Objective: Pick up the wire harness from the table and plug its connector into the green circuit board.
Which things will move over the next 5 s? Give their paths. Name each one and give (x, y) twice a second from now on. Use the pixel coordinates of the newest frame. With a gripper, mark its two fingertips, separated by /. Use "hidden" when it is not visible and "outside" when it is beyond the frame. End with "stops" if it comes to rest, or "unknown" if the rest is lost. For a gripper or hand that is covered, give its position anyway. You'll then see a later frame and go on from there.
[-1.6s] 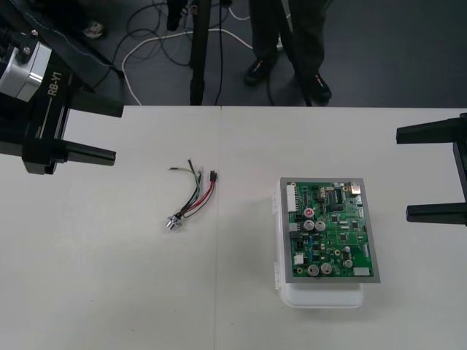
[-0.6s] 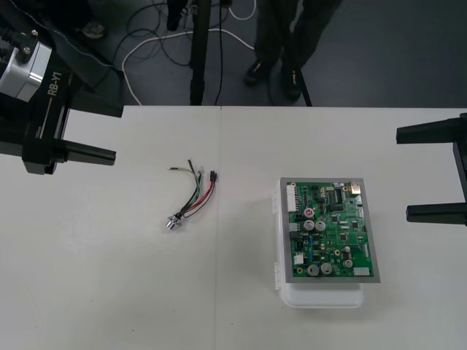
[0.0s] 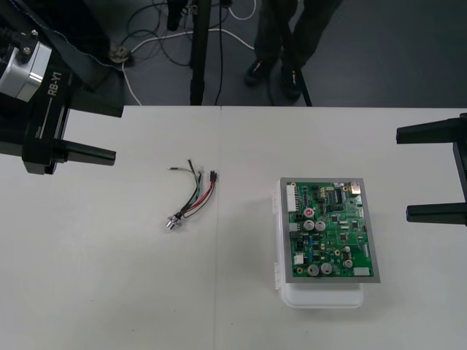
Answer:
robot's left gripper: (112, 159)/(120, 119) (112, 159)/(120, 119) (112, 159)/(120, 119) (112, 159)/(120, 119) (112, 159)/(120, 119) (112, 159)/(120, 119) (112, 159)/(120, 119) (113, 161)/(120, 121) (114, 186)/(123, 142) (126, 183)/(126, 148) (156, 198)/(153, 165)

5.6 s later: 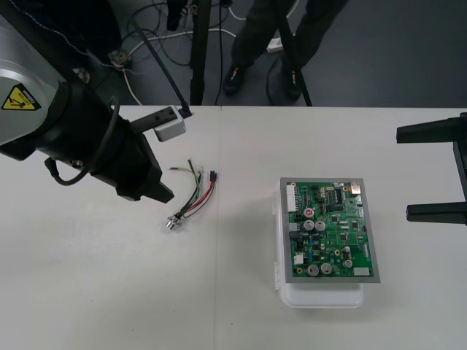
robot's left gripper: (164, 200)/(152, 173) (156, 209)/(143, 185) (168, 215)/(157, 189) (174, 233)/(160, 209) (181, 230)/(164, 209) (178, 234)/(159, 214) (179, 244)/(160, 226) (184, 238)/(165, 219) (187, 238)/(168, 219) (184, 229)/(174, 219) (182, 227)/(174, 219)

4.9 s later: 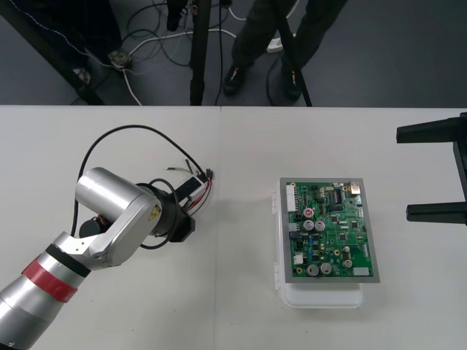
multicolored wire harness: (190, 195) (185, 190) (190, 172) (198, 167) (210, 149) (228, 140) (242, 133) (242, 128) (239, 129) stops
robot's left gripper: (182, 227)/(174, 219) (174, 221)/(167, 212) (177, 199)/(169, 189) (181, 203)/(175, 193) (191, 187)/(188, 177) (202, 185)/(204, 170) (200, 189)/(207, 172) (195, 186)/(203, 168) (192, 186)/(200, 168) stops
robot's right gripper: (405, 204)/(396, 137) (405, 204)/(396, 137) (405, 204)/(396, 137) (405, 204)/(396, 137) (405, 204)/(396, 137) (405, 204)/(396, 137) (405, 204)/(396, 137) (405, 204)/(396, 137) (404, 204)/(396, 138) (401, 194)/(385, 133) (417, 158)/(386, 90)

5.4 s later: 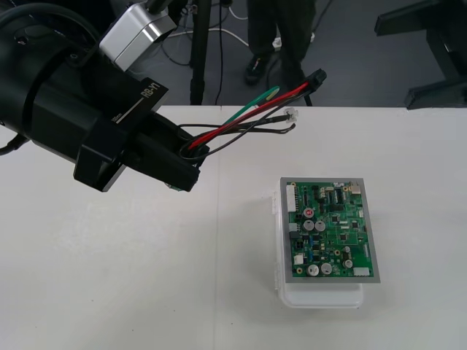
multicolored wire harness: (237, 128) (243, 126) (249, 124) (251, 123) (252, 122) (252, 122) (253, 122) (254, 122) (255, 123) stops
robot's left gripper: (191, 185)/(199, 167) (191, 184)/(199, 167) (201, 182)/(208, 165) (209, 179)/(216, 162) stops
robot's right gripper: (407, 93)/(379, 27) (394, 82)/(366, 12) (347, 106)/(315, 27) (335, 113)/(302, 34) (340, 112)/(304, 31) (340, 116)/(303, 33) (340, 126)/(303, 43) (340, 127)/(303, 45) (336, 110)/(312, 58) (326, 92)/(322, 84) (326, 97)/(322, 89)

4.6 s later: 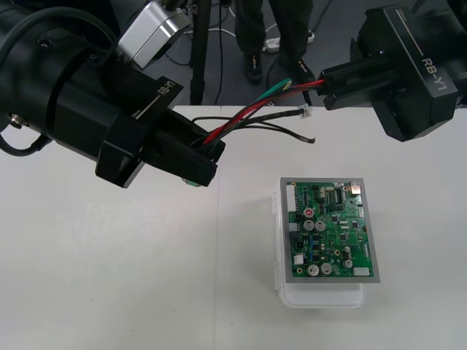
multicolored wire harness: (256, 124) (256, 127) (261, 132) (268, 135) (273, 152) (266, 154) (264, 158) (258, 160) (255, 166) (255, 173) (258, 177)
robot's left gripper: (209, 180)/(216, 163) (209, 180)/(216, 163) (201, 200)/(221, 149) (197, 195)/(217, 144) (155, 181)/(173, 131) (138, 199)/(160, 141) (168, 180)/(188, 125) (225, 151)/(238, 94) (239, 171)/(251, 101) (260, 188)/(264, 109) (268, 198)/(271, 116)
robot's right gripper: (326, 93)/(322, 84) (325, 98)/(322, 90) (325, 99)/(321, 91) (337, 104)/(333, 96) (316, 134)/(313, 127) (308, 130)/(306, 124) (297, 132)/(296, 125) (290, 142)/(288, 134) (285, 151)/(284, 142) (285, 155)/(283, 146) (286, 160)/(285, 151)

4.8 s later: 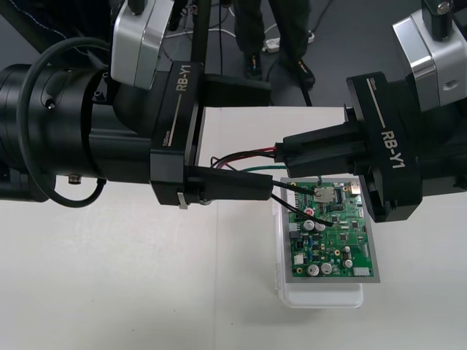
multicolored wire harness: (258, 177) (258, 176) (258, 174) (258, 175) (258, 176) (248, 188) (238, 201) (233, 201) (221, 219) (217, 231) (222, 237)
robot's left gripper: (265, 189)/(267, 108) (273, 205)/(275, 126) (275, 169)/(275, 153) (275, 164)/(275, 156) (275, 165)/(275, 157) (269, 170)/(269, 162) (251, 191)/(251, 184) (237, 194)/(237, 188) (222, 215)/(222, 209) (214, 233)/(214, 227) (221, 237)/(221, 232)
robot's right gripper: (286, 161)/(285, 152) (286, 158)/(285, 150) (285, 156)/(284, 148) (285, 157)/(284, 148) (290, 192)/(281, 117) (313, 226)/(295, 149) (338, 221)/(322, 153) (350, 216)/(342, 156) (367, 230)/(361, 167) (361, 247)/(354, 180) (356, 257)/(347, 191)

